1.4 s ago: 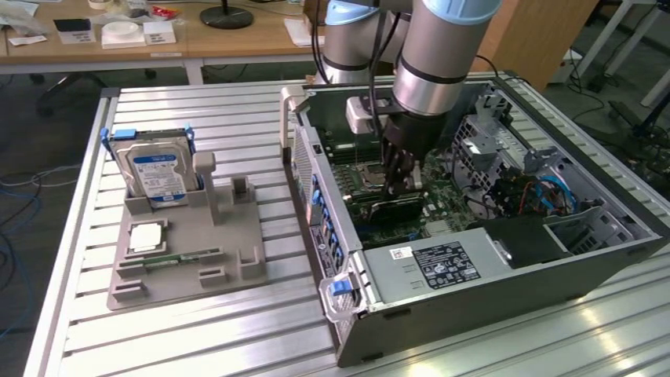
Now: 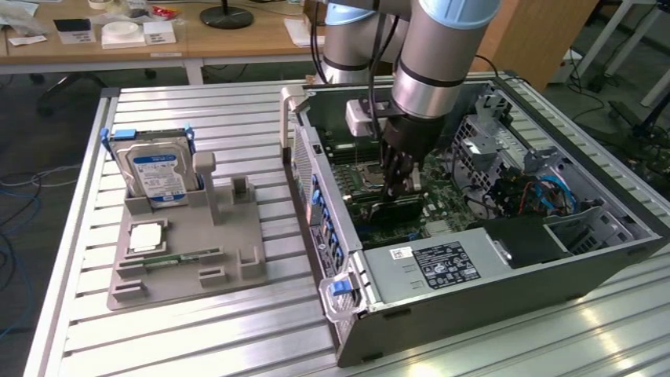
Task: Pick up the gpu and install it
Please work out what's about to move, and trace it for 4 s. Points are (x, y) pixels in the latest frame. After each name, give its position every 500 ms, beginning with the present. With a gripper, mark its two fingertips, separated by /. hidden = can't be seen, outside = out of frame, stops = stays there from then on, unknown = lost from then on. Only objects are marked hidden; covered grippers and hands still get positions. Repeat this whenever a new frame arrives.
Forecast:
gripper: (387, 198)/(387, 199) (386, 199)/(386, 199) (386, 199)/(386, 199) (386, 199)/(386, 199) (386, 199)/(386, 199) (386, 198)/(386, 198) (386, 198)/(386, 198) (389, 188)/(390, 189) (391, 183)/(391, 183)

